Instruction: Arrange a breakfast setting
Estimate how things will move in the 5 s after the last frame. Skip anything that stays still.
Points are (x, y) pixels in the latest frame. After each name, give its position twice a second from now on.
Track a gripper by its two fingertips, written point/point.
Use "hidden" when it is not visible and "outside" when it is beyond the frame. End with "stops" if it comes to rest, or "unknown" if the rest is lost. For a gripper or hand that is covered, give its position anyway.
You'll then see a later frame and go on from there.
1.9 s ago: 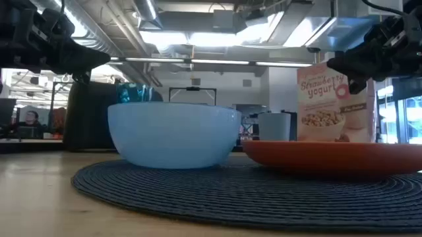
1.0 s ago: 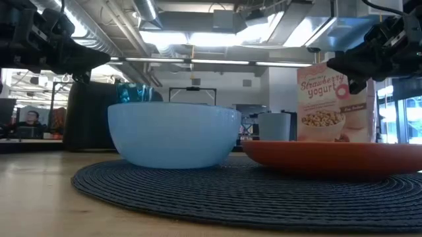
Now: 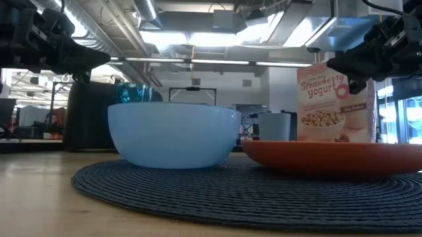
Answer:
robot's left gripper: (109, 58)/(109, 58) (110, 55)/(110, 55) (112, 51)/(112, 51) (111, 27)/(111, 27) (115, 41)/(115, 41) (116, 46)/(116, 46) (113, 34)/(113, 33) (114, 36)/(113, 32) (111, 23)/(110, 20) (112, 26)/(111, 22) (113, 27)/(111, 24)
robot's right gripper: (329, 64)/(328, 65) (326, 56)/(325, 57) (324, 57)/(323, 58) (320, 46)/(322, 56) (300, 31)/(309, 36) (295, 28)/(305, 27) (315, 14)/(326, 14) (340, 23)/(349, 25) (327, 52)/(336, 50) (326, 56)/(334, 57) (332, 69)/(337, 69)

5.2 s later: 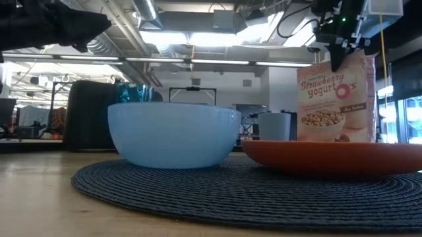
pink strawberry yogurt cereal box: (336, 107) (339, 86) (296, 29) (268, 5) (249, 1) (237, 0) (228, 0) (218, 0) (209, 0) (171, 0) (130, 14)
robot's left gripper: (111, 23)/(108, 18) (106, 14)/(101, 9) (126, 17)/(120, 9) (167, 2)/outside (186, 0)/outside outside (189, 7)/outside (193, 12)/(191, 1) (187, 6)/(186, 1) (139, 4)/outside outside
robot's right gripper: (334, 72)/(337, 72) (331, 44)/(331, 44) outside outside outside outside outside outside outside outside (277, 5)/(278, 13)

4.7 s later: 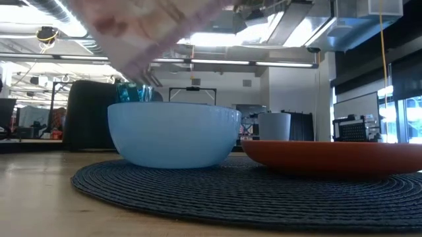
pink strawberry yogurt cereal box: (148, 0) (118, 24) (98, 39) (116, 29) (133, 30) (137, 20) (140, 7) (136, 16) (131, 24) (127, 32) (125, 31)
robot's left gripper: outside outside (77, 22)/(66, 16) (103, 1)/outside (111, 6)/(102, 2) outside outside outside (110, 4)/(100, 7) (119, 1)/(110, 5) outside
robot's right gripper: outside (278, 12)/(279, 20) (279, 10)/(280, 18) (280, 14)/(281, 21) (281, 17)/(281, 23) (281, 19)/(281, 25) stops

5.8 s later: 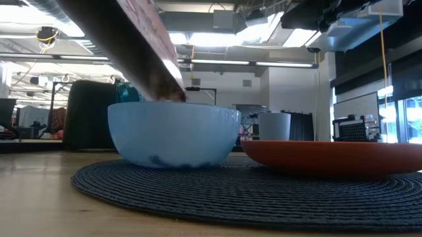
pink strawberry yogurt cereal box: (121, 30) (126, 32) (143, 35) (150, 28) (151, 18) (164, 4) (189, 0) (216, 0) (242, 1) (262, 8) (284, 19)
robot's left gripper: outside/(127, 2) (135, 7)/(127, 11) (136, 15)/(127, 18) (136, 8)/(126, 11) (133, 6)/(124, 9) outside outside outside outside (217, 9)/(218, 3) (210, 29)/(211, 21)
robot's right gripper: (280, 21)/(281, 27) (280, 21)/(281, 27) (280, 21)/(281, 27) (280, 21)/(281, 27) (280, 21)/(281, 26) outside/(272, 3) outside outside outside outside outside

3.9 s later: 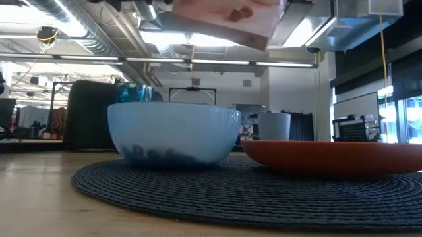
pink strawberry yogurt cereal box: (237, 0) (258, 6) (279, 13) (307, 47) (329, 84) (333, 94) (339, 100) (339, 103) stops
robot's left gripper: outside (218, 9)/(219, 3) (210, 30)/(211, 21) (212, 24)/(212, 14) (213, 20)/(214, 12) (212, 19)/(213, 11) (212, 19)/(213, 11) (211, 24)/(211, 16) (207, 32)/(209, 26) (206, 36)/(207, 30) (206, 35)/(208, 29)
robot's right gripper: outside outside outside (317, 26)/(317, 27) (334, 63)/(335, 63) (338, 67)/(340, 67) (342, 78)/(344, 78) (339, 81)/(344, 81) (337, 72)/(350, 73) (338, 19)/(349, 24) (293, 7)/(298, 12)

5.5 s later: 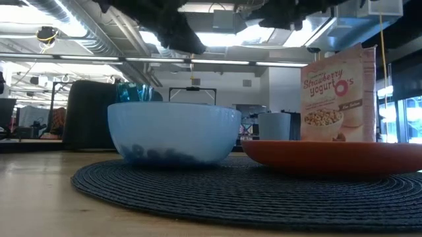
robot's left gripper: (203, 53)/(206, 50) (202, 63)/(206, 62) (163, 68)/(167, 70) (123, 66)/(128, 67) (110, 72)/(114, 73) (108, 79)/(111, 80) (108, 81)/(111, 82) (109, 81)/(113, 82) (113, 80)/(116, 81) (111, 84)/(114, 86) (111, 87)/(112, 88)
robot's right gripper: (253, 18)/(258, 26) (245, 40)/(251, 46) (245, 40)/(251, 46) (247, 44)/(252, 49) (247, 44)/(251, 49) (246, 43)/(251, 49) stops

